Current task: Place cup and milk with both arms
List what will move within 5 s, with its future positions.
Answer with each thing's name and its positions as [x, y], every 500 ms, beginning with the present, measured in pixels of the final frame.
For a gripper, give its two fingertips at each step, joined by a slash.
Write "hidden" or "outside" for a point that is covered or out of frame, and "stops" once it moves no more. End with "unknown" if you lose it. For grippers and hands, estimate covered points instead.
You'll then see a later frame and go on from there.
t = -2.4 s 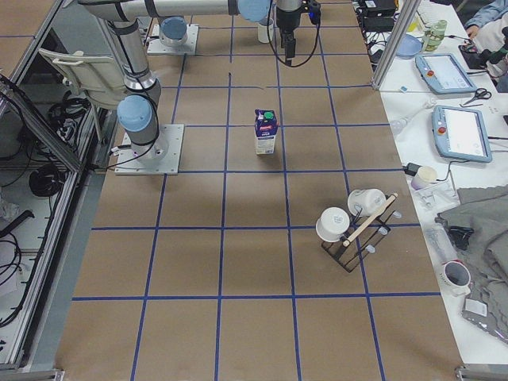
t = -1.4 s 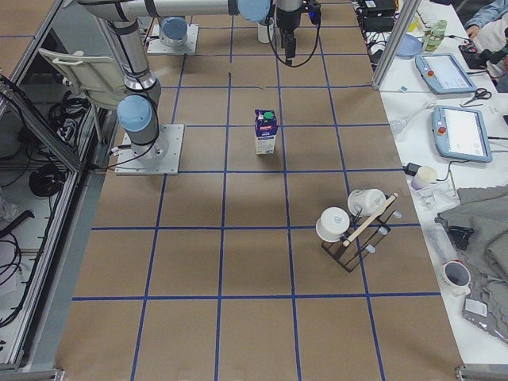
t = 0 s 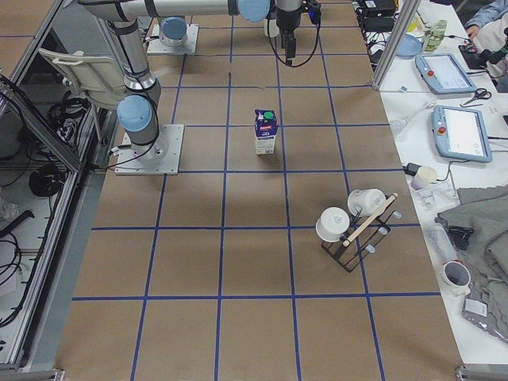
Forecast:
blue and white milk carton: [266, 132] [266, 132] [266, 132] [266, 132] [266, 132] [266, 132] [266, 132] [266, 132] [266, 132] [269, 131] [276, 127]
white cup: [272, 25] [278, 34] [284, 43] [289, 52] [288, 68] hidden hidden hidden hidden hidden hidden
right gripper: [289, 65]/[289, 60] [289, 65]/[289, 60] [289, 65]/[289, 60] [289, 65]/[289, 60] [289, 66]/[289, 61] [288, 75]/[288, 70] [285, 89]/[286, 84] [282, 104]/[284, 98] [275, 118]/[277, 112] [271, 125]/[273, 118] [277, 118]/[278, 113]
left gripper: [271, 17]/[275, 17] [275, 26]/[279, 26] [279, 35]/[283, 35] [284, 44]/[288, 44] [282, 61]/[286, 61] outside outside outside outside outside outside

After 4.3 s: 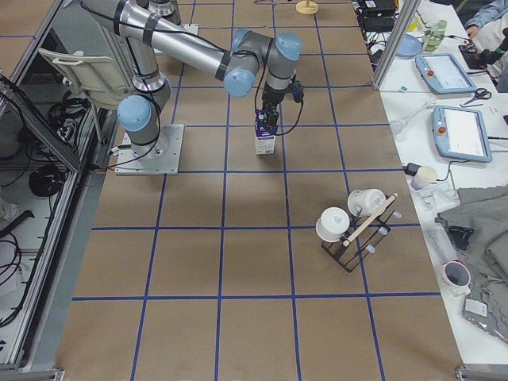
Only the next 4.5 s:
blue and white milk carton: [266, 132] [273, 129] [280, 125] [287, 111] [293, 94] [295, 87] stops
right gripper: [268, 127]/[271, 120] [275, 121]/[276, 115] [281, 114]/[281, 109] [288, 99]/[288, 95] [294, 82]/[294, 78] [297, 71]/[297, 67] [297, 66]/[297, 62] [297, 62]/[297, 56] [291, 59]/[291, 54] [285, 56]/[285, 51]

